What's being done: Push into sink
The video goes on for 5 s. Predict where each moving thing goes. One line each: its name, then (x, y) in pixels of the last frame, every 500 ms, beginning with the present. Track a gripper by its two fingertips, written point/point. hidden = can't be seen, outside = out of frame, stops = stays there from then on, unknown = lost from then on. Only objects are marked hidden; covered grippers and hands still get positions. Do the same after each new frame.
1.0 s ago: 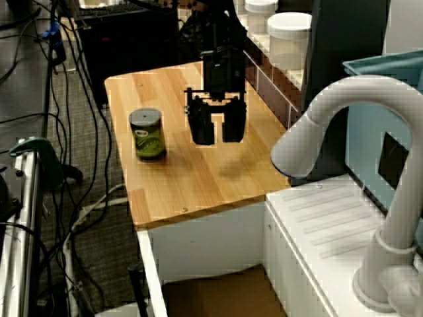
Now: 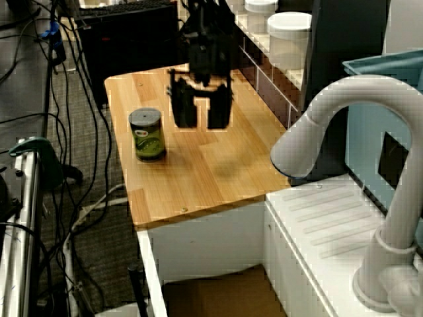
green can: (148, 135) (148, 135) (148, 135) (148, 135) (148, 135) (149, 135) (169, 146) (192, 163) (215, 180) (241, 237) (258, 288)
black robot gripper: (188, 127)/(217, 128) (162, 118)/(193, 118) (136, 109)/(170, 107) (110, 100)/(147, 97) (110, 115)/(141, 111) (123, 126)/(155, 120) (143, 140)/(174, 135) (166, 159)/(197, 154) (188, 177)/(219, 173) (189, 196)/(222, 193) (181, 207)/(215, 205)

